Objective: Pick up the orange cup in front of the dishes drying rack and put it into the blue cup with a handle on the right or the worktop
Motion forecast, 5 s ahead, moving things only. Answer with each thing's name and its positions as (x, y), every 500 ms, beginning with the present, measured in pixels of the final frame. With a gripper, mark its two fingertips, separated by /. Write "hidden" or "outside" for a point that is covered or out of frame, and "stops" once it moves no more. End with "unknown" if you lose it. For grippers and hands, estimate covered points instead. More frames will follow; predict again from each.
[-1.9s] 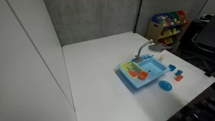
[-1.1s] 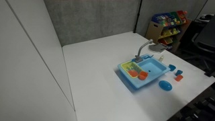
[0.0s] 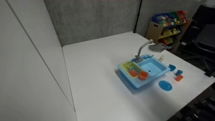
gripper: (188, 44)/(181, 49) (170, 47)/(162, 52) (157, 53)/(150, 58) (155, 55)/(148, 60) (154, 58)/(147, 63) (150, 64)/(144, 70) (150, 70)/(145, 76) (149, 73)/(144, 80) (145, 73)/(140, 80) (142, 75)/(138, 81) (140, 77)/(139, 79)

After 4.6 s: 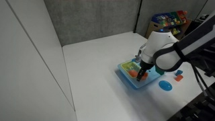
orange cup with handle: (143, 76) (142, 73) (141, 71) (144, 64) (150, 59) (158, 56) (166, 54) (175, 54) (182, 55) (182, 57) (181, 57)
gripper: (142, 76)/(138, 81) (140, 77)/(139, 78) (140, 72)/(139, 73) (142, 65)/(142, 65) (148, 60)/(148, 61) (156, 57)/(155, 57) (164, 55)/(164, 55) (173, 54)/(173, 55) (179, 56)/(179, 56) (179, 57)/(178, 57) (178, 57)/(177, 57)

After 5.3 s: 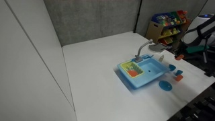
orange cup with handle: (179, 57) (179, 60) (179, 63) (177, 63) (175, 64) (173, 65) stops
gripper: (176, 57)/(176, 58) (176, 60)/(176, 60) (176, 63)/(175, 63) (173, 64)/(173, 64) (171, 65)/(171, 65) (171, 65)/(170, 65) (174, 63)/(169, 64) (177, 58)/(168, 59) (178, 54)/(169, 56) (183, 50)/(173, 52) (186, 45)/(176, 47)

